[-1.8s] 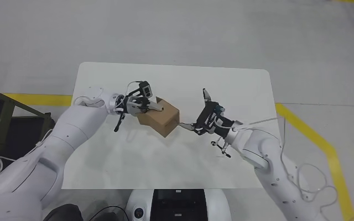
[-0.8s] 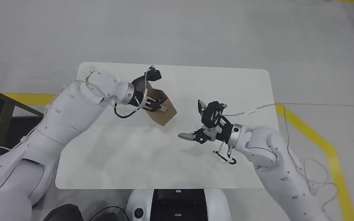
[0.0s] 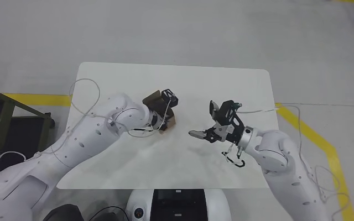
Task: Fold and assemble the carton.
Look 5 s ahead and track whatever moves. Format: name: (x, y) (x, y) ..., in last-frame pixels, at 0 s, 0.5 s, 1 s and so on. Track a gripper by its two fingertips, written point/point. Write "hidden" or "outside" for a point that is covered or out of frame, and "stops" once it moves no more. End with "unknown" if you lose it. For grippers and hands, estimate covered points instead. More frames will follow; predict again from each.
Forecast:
brown cardboard carton: (161, 113) (161, 119) (162, 120) (162, 120) (162, 120) (164, 116) (169, 107) (174, 97) (179, 90) (185, 88) (190, 86)
robot's left gripper: (169, 123)/(169, 123) (163, 116)/(176, 137) (152, 100)/(164, 114) (130, 93)/(141, 97) (115, 89)/(122, 87) (111, 93)/(115, 91) (114, 96)/(117, 95) (116, 97)/(120, 96) (124, 100)/(129, 101) (139, 104)/(144, 109) (139, 92)/(148, 104)
robot's right gripper: (189, 135)/(207, 106) (193, 133)/(211, 105) (197, 134)/(210, 106) (188, 141)/(194, 109) (174, 128)/(178, 99) (161, 122)/(165, 96) (162, 103)/(162, 103) (178, 79)/(178, 79) (194, 81)/(194, 81) (203, 79)/(203, 80) (208, 88)/(208, 88)

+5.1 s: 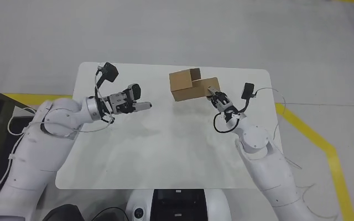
brown cardboard carton: (191, 86) (191, 83) (191, 83) (191, 83) (191, 83) (190, 84) (185, 92) (181, 96) (180, 97) (179, 98) (177, 100)
robot's left gripper: (140, 89)/(151, 107) (141, 84)/(156, 112) (145, 83)/(158, 116) (151, 83)/(158, 120) (156, 75)/(162, 109) (156, 75)/(162, 109) (159, 82)/(165, 113) (163, 85)/(169, 115) (164, 85)/(169, 115) (167, 90)/(170, 111) (165, 90)/(168, 111)
robot's right gripper: (209, 87)/(209, 88) (209, 85)/(209, 86) (209, 85)/(209, 86) (209, 85)/(209, 86) (209, 85)/(209, 86) (209, 86)/(209, 86) (204, 94)/(204, 95) (199, 99)/(199, 99) (198, 100)/(198, 100) (198, 100)/(198, 100) (199, 96)/(199, 103)

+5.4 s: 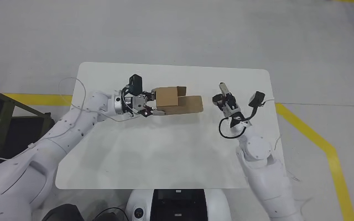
brown cardboard carton: (175, 102) (176, 106) (180, 113) (183, 120) (185, 124) (186, 127) (187, 128) (184, 124) (180, 118) (173, 107) (175, 104)
robot's left gripper: (163, 93)/(165, 113) (165, 96)/(165, 118) (170, 102)/(168, 124) (176, 107)/(172, 131) (179, 113)/(173, 138) (181, 115)/(175, 140) (182, 116)/(175, 141) (181, 116)/(175, 141) (171, 106)/(167, 129) (163, 97)/(162, 120) (163, 93)/(163, 114)
robot's right gripper: (221, 83)/(216, 96) (200, 100)/(200, 100) (188, 112)/(188, 112) (182, 122)/(183, 122) (181, 125)/(181, 125) (177, 125)/(177, 125) (173, 126)/(173, 126) (173, 125)/(173, 125) (187, 114)/(187, 114) (194, 107)/(196, 108) (185, 116)/(185, 117)

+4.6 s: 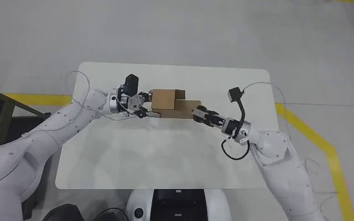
brown cardboard carton: (172, 104) (175, 104) (177, 109) (177, 112) (176, 112) (176, 112) (175, 112) (174, 108) (175, 107) (173, 106) (172, 103)
robot's left gripper: (161, 95)/(161, 116) (164, 94)/(164, 116) (169, 102)/(167, 125) (168, 101)/(166, 123) (167, 102)/(165, 125) (168, 101)/(166, 124) (168, 101)/(166, 123) (165, 98)/(164, 120) (166, 97)/(165, 119) (165, 98)/(164, 120) (162, 93)/(162, 115)
robot's right gripper: (193, 111)/(194, 111) (186, 114)/(186, 114) (181, 113)/(182, 113) (198, 98)/(198, 98) (189, 100)/(189, 100) (182, 105)/(182, 105) (181, 102)/(181, 102) (195, 99)/(195, 99) (183, 110)/(183, 110) (180, 108)/(180, 108) (212, 99)/(212, 99)

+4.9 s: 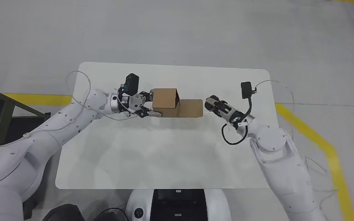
robot's right gripper: (206, 99)/(206, 99) (205, 109)/(205, 110) (201, 106)/(200, 111) (195, 106)/(194, 111) (194, 104)/(194, 110) (190, 106)/(190, 112) (189, 106)/(190, 113) (186, 107)/(188, 114) (181, 108)/(183, 113) (181, 106)/(184, 112) (182, 106)/(184, 110)

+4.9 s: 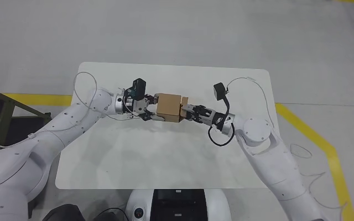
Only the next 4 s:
brown cardboard carton: (170, 108) (170, 108) (169, 108) (169, 109) (165, 113) (161, 114) stops
robot's left gripper: (166, 98)/(165, 120) (166, 99)/(164, 121) (166, 99)/(164, 121) (166, 99)/(165, 121) (163, 106)/(162, 126) (154, 98)/(154, 125) (141, 80)/(145, 111) (117, 66)/(128, 96) (114, 69)/(125, 100)
robot's right gripper: (182, 106)/(184, 110) (178, 105)/(181, 110) (183, 101)/(185, 105) (180, 101)/(182, 106) (202, 87)/(203, 102) (205, 85)/(204, 102) (215, 81)/(213, 96) (224, 81)/(233, 89) (225, 83)/(244, 83)

